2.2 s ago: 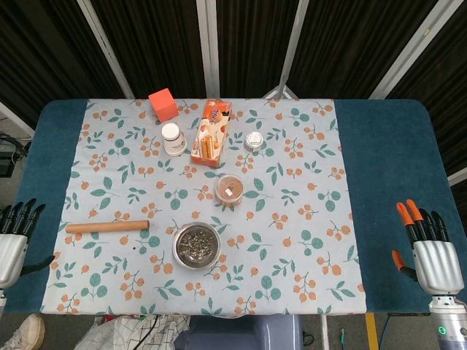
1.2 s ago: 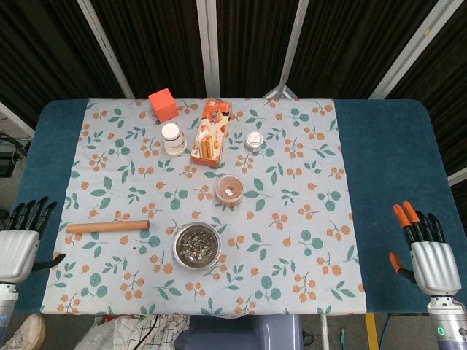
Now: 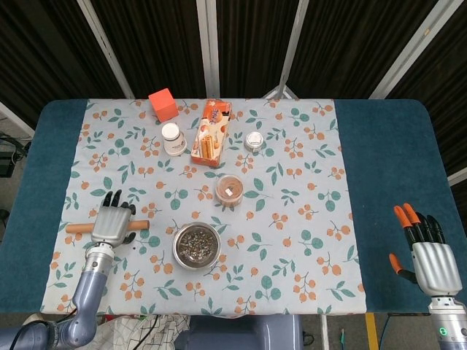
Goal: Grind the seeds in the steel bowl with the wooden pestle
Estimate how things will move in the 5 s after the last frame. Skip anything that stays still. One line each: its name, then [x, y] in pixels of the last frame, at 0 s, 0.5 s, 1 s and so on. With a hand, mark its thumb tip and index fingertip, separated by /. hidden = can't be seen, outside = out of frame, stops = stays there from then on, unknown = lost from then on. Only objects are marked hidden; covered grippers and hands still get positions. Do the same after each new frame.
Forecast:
wooden pestle: [107, 227] [107, 227] [108, 225] [110, 225] [123, 221] [154, 219] [189, 227] [202, 233] [198, 235] [196, 238] [198, 241]
left robot hand: [134, 234]/[134, 211] [140, 233]/[141, 214] [141, 229]/[143, 217] [144, 228]/[145, 216] [154, 222]/[156, 209] [178, 222]/[183, 207] [202, 232]/[210, 217] [206, 238]/[216, 223] [199, 237]/[208, 223] [198, 239]/[206, 226] [199, 242]/[207, 229]

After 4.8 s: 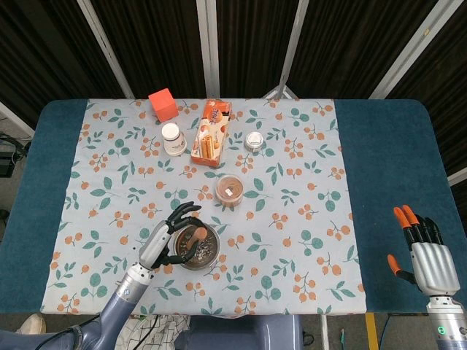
wooden pestle: [196, 240] [200, 243] [201, 245] [200, 245] [199, 242] [198, 240] [201, 242] [203, 241] [175, 219] [117, 194] [111, 207]
left robot hand: [198, 241]/[206, 228] [201, 244]/[209, 230] [203, 246]/[211, 232] [202, 247]/[209, 232] [201, 243]/[209, 229] [200, 241]/[208, 227] [203, 244]/[212, 230] [205, 244]/[215, 230] [189, 229]/[198, 214] [142, 204]/[148, 191] [137, 213]/[142, 201]

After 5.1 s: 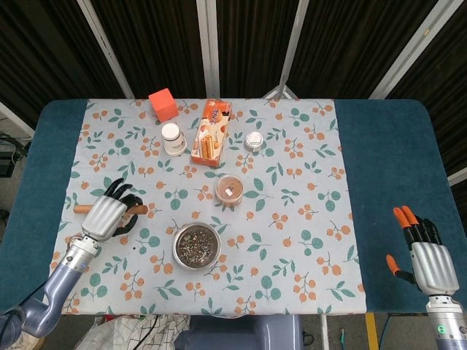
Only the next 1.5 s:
wooden pestle: [110, 209] [117, 215] [123, 223] [123, 223]
left robot hand: [136, 215]/[141, 203] [144, 219]/[149, 209] [150, 229]/[154, 209] [135, 236]/[141, 192]

